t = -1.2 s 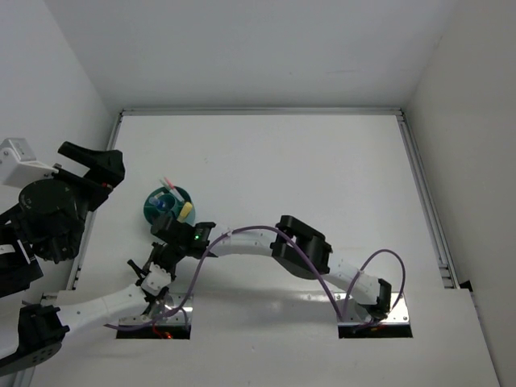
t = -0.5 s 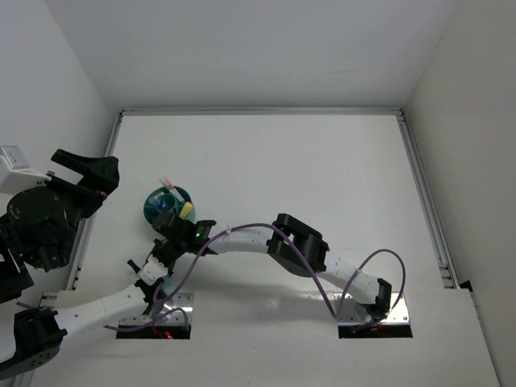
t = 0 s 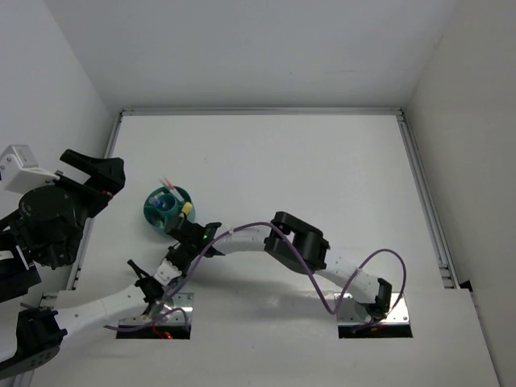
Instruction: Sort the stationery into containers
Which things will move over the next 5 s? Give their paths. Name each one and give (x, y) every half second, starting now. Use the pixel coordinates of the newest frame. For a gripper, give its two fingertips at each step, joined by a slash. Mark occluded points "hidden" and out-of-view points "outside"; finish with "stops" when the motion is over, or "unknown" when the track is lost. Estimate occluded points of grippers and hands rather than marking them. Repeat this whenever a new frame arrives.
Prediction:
light blue highlighter with clear cap: (176, 289) (193, 274) hidden (200, 251) (200, 251) (200, 251) (199, 249) (194, 253) (168, 224) (163, 205) (161, 202)
robot's left gripper: (98, 181)/(125, 157) (101, 180)/(128, 157) (107, 178)/(135, 155) (110, 175)/(137, 154) (105, 178)/(133, 157) (107, 183)/(135, 163) (106, 184)/(134, 164) (103, 186)/(129, 165) (110, 181)/(135, 159) stops
robot's right gripper: (163, 275)/(163, 275) (180, 268)/(180, 268) (196, 261)/(192, 257) (184, 246)/(178, 237) (196, 252)/(192, 243) (201, 251)/(198, 241) (196, 254)/(193, 245) (192, 258)/(191, 255) (158, 221)/(157, 216) (163, 207)/(162, 203) (155, 201)/(155, 197)

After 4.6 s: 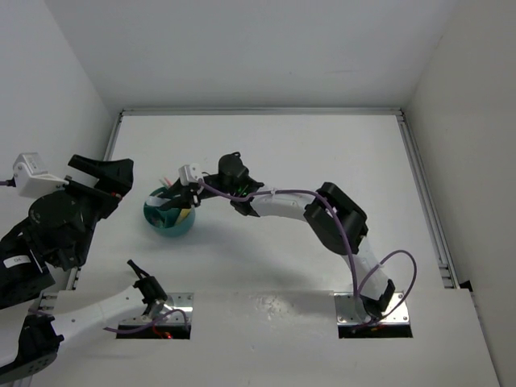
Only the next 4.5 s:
light blue highlighter with clear cap: (163, 202) (161, 203) (160, 207) (159, 210) (160, 215) (162, 219) (164, 222) (164, 222) (166, 223) hidden
robot's left gripper: (112, 182)/(134, 158) (113, 182)/(135, 159) (113, 183)/(137, 160) (113, 183)/(136, 160) (113, 183)/(137, 160) (114, 184)/(138, 160) (119, 184)/(143, 161) (120, 182)/(145, 160) (142, 173)/(142, 172) (162, 197)/(190, 191)
robot's right gripper: (160, 204)/(159, 200) (156, 203)/(155, 199) (154, 206)/(153, 202) (155, 211)/(155, 207) (158, 215)/(158, 211) (161, 220)/(161, 216) (162, 226)/(160, 210) (163, 225)/(160, 206) (169, 151)/(169, 149) (270, 203)/(271, 200)

